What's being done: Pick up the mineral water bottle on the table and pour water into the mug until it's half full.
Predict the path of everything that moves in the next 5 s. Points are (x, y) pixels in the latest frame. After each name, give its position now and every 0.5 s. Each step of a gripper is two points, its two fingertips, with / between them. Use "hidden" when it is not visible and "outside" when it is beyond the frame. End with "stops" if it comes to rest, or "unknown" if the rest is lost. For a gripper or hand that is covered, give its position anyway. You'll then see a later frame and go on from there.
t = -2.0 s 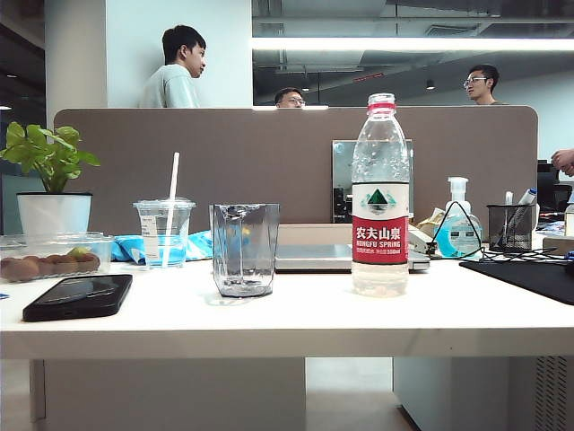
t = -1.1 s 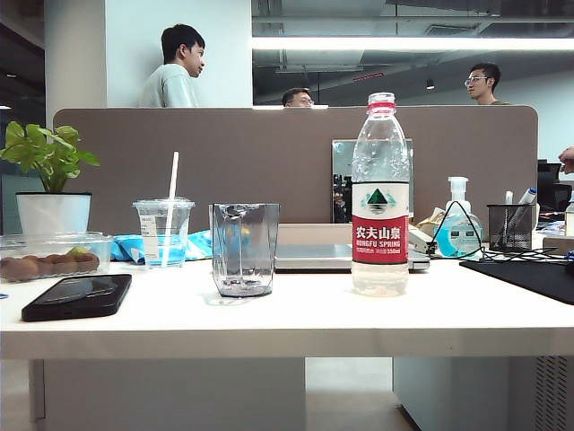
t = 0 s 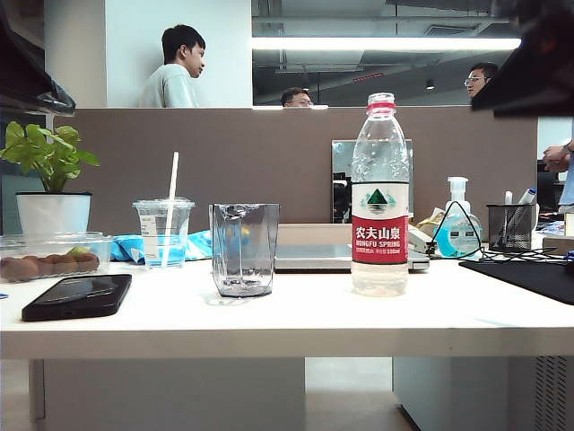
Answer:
clear water bottle with red label: (380, 198) (380, 198) (380, 198) (380, 199) (378, 199) (378, 199) (378, 199) (377, 193) (372, 162) (355, 145) (355, 152)
robot's right gripper: (474, 102)/(498, 109) (421, 169)/(478, 180) (383, 204)/(439, 211) (347, 208)/(399, 213) (337, 214)/(386, 219) (343, 219)/(383, 222) (346, 220)/(381, 222) (349, 220)/(377, 219) (352, 199)/(375, 186) (353, 171)/(362, 144) (361, 179)/(364, 151)

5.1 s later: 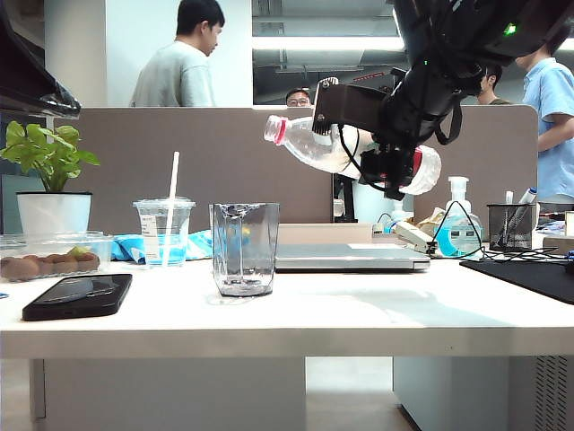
clear water bottle with red label: (356, 154) (360, 160) (361, 164) (358, 159) (357, 155) (356, 146) (355, 142) (355, 141) (351, 131) (368, 171) (372, 192)
robot's right gripper: (361, 179)/(364, 151) (374, 187)/(371, 158) (374, 187)/(368, 158) (370, 178)/(364, 149) (370, 175)/(362, 146) (368, 161)/(360, 131) (368, 161)/(360, 131) (367, 161)/(361, 131) (341, 156)/(360, 137) (350, 191)/(380, 190) (338, 218)/(378, 218)

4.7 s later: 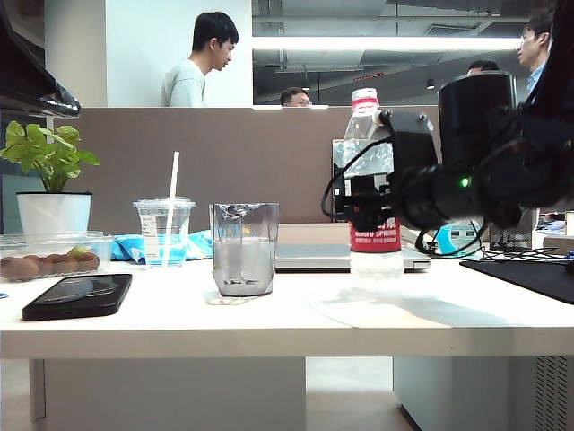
robot's left gripper: (77, 109)/(77, 109) (77, 109)/(77, 109) (77, 109)/(77, 109) (77, 109)/(77, 109) (77, 109)/(77, 109) (77, 109)/(77, 109) (77, 109)/(77, 109) (77, 109)/(77, 109) (77, 109)/(77, 109) (62, 92)/(62, 91) outside
robot's right gripper: (347, 212)/(377, 211) (334, 218)/(375, 218) (345, 207)/(399, 207) (418, 186)/(486, 182) (501, 147)/(538, 144) outside outside outside outside stops

